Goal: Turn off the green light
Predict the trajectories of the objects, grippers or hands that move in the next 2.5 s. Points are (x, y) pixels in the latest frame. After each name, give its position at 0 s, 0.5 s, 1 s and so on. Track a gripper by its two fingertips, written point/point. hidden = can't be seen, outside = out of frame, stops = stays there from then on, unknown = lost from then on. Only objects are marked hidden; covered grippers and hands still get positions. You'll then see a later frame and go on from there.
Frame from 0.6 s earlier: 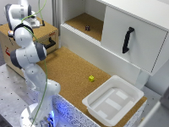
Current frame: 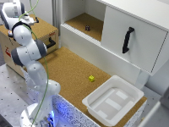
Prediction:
robot gripper: (18, 33)/(19, 33) (20, 36)/(21, 37) (22, 36)/(23, 37) (23, 35)/(25, 35) (31, 38)/(32, 39) (38, 44)/(40, 44)

